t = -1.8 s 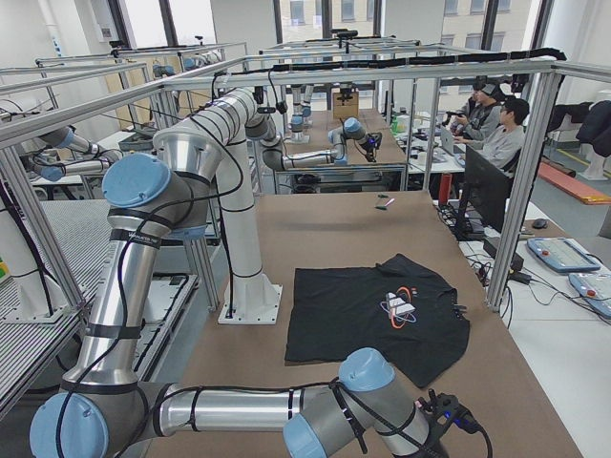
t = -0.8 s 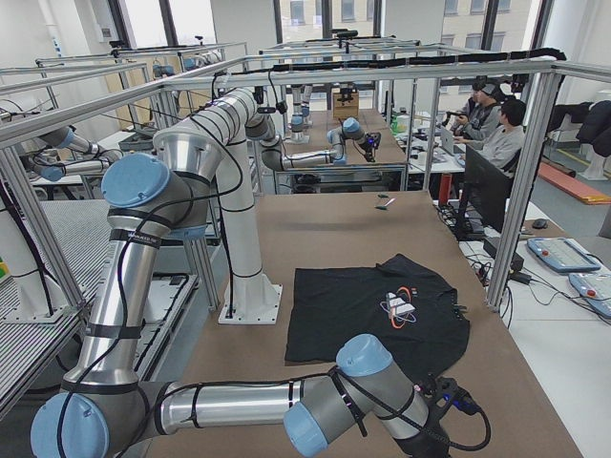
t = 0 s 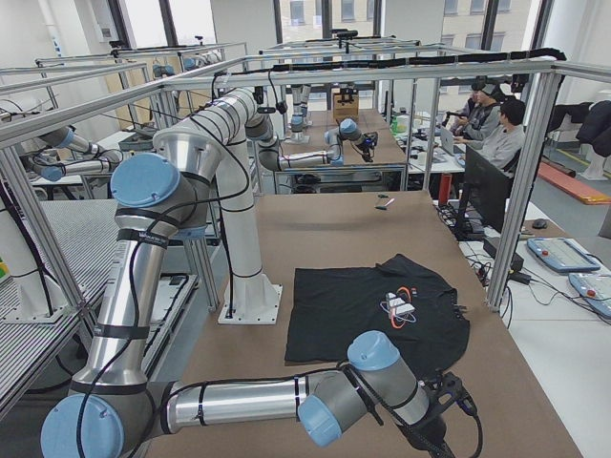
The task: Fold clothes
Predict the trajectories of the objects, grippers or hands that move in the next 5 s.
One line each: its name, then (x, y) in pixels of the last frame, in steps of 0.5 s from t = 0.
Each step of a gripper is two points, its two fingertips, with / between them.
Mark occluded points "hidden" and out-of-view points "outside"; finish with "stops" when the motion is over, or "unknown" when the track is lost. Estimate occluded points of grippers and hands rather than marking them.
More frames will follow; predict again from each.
right gripper: outside outside (432, 410)/(427, 408) (428, 404)/(423, 403) (423, 396)/(417, 395) (422, 392)/(416, 391) (421, 387)/(416, 386) (417, 364)/(412, 363) (412, 334)/(408, 333) (411, 331)/(408, 330) (411, 327)/(407, 326)

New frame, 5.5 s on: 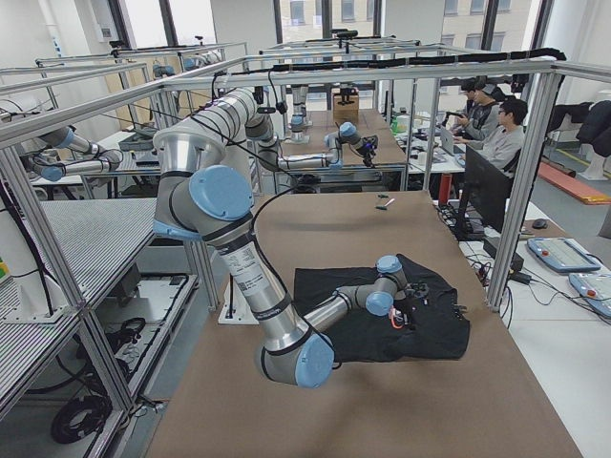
left gripper: (368, 167)/(373, 166) (377, 190)/(382, 189) (387, 212)/(391, 211) (393, 231)/(397, 230) (396, 244)/(399, 243) (397, 252)/(400, 250) (397, 254)/(400, 253) (397, 255)/(400, 254) stops

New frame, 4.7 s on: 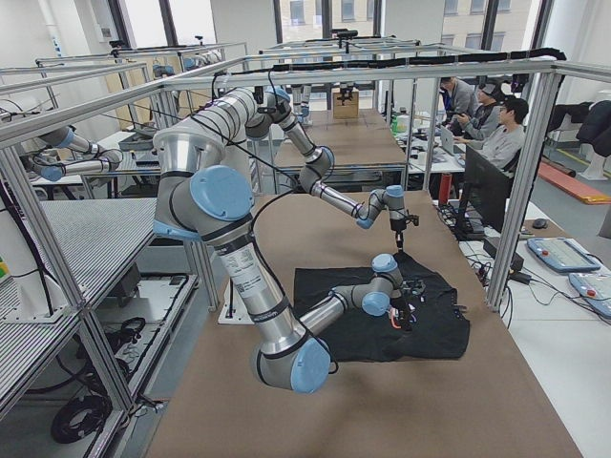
right gripper: (411, 331)/(407, 330) (411, 333)/(407, 332) (411, 334)/(407, 333) (411, 335)/(407, 334) (410, 336)/(406, 335) (409, 338)/(405, 337) (408, 339)/(404, 338) (403, 340)/(400, 339) stops
left gripper: (399, 252)/(402, 252) (404, 259)/(407, 258) (403, 263)/(407, 262) (403, 267)/(407, 266) (401, 269)/(405, 268) (394, 266)/(397, 265) (387, 262)/(390, 261) (391, 265)/(394, 264) (391, 266)/(394, 265) (390, 267)/(393, 266) (384, 268)/(388, 267)

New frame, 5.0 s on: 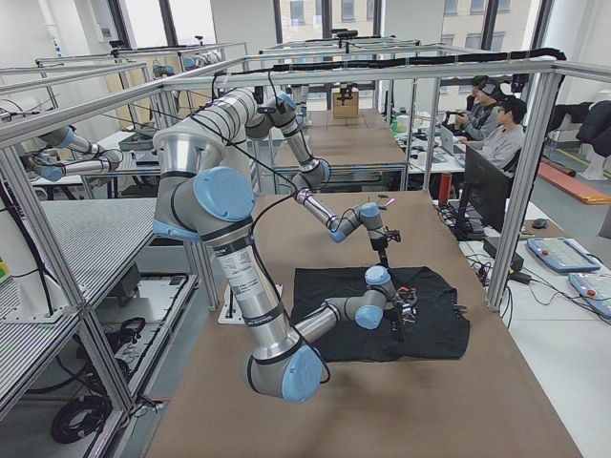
right gripper: (402, 342)/(398, 341) (395, 341)/(391, 340) (389, 341)/(385, 340) (357, 345)/(351, 342) (321, 350)/(313, 346) (300, 353)/(292, 348) (296, 354)/(289, 350) (292, 356)/(286, 351) (289, 355)/(284, 351) (289, 352)/(285, 349) (288, 349)/(285, 346)
left gripper: (385, 268)/(389, 267) (374, 267)/(377, 266) (362, 266)/(366, 265) (355, 264)/(358, 263) (347, 262)/(351, 261) (343, 261)/(347, 260) (342, 261)/(346, 260) (341, 261)/(345, 260) (335, 262)/(338, 261) (319, 265)/(323, 264) (304, 267)/(307, 266)

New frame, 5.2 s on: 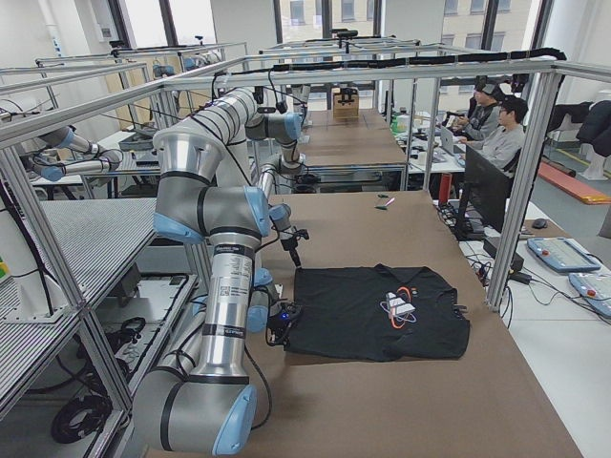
black T-shirt: (377, 313) (377, 313) (378, 312) (384, 310) (394, 308) (404, 305) (410, 305) (414, 307) (417, 308) stops
right gripper: (288, 347)/(285, 345) (290, 346)/(287, 344) (295, 339)/(292, 337) (320, 334)/(317, 333) (357, 331)/(354, 330) (395, 329)/(390, 328) (418, 331)/(413, 331) (430, 337)/(425, 337) (442, 344)/(438, 344) (444, 345)/(440, 345) (449, 338)/(441, 334)
left gripper: (298, 268)/(301, 267) (297, 266)/(300, 265) (298, 256)/(301, 255) (315, 249)/(318, 248) (341, 243)/(344, 242) (366, 237)/(370, 236) (386, 238)/(390, 237) (401, 243)/(405, 242) (416, 249)/(420, 248) (418, 251)/(423, 249) (418, 253)/(425, 251)

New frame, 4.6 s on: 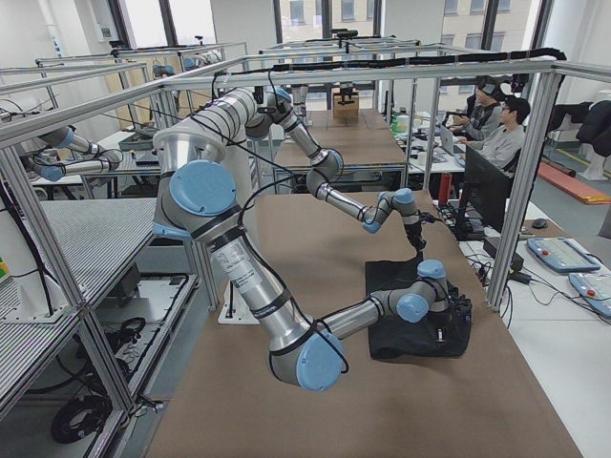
black T-shirt: (417, 308) (417, 311) (417, 312) (417, 312) (417, 312) (416, 313) (411, 315) (398, 317) (384, 319) (357, 322) (345, 323)
right gripper: (445, 345)/(440, 345) (450, 335)/(442, 331) (423, 340)/(414, 336) (389, 349)/(380, 346) (379, 359)/(370, 356) (371, 363)/(365, 361) (360, 358)/(357, 357) (344, 346)/(340, 344) (328, 334)/(324, 332) (317, 325)/(311, 322) (322, 320)/(315, 317)
left gripper: (418, 251)/(423, 249) (417, 253)/(425, 251) (417, 253)/(425, 254) (416, 252)/(425, 256) (417, 251)/(425, 255) (417, 251)/(426, 254) (417, 250)/(426, 254) (417, 250)/(425, 254) (412, 250)/(421, 253) (389, 248)/(398, 251) (368, 253)/(376, 257)

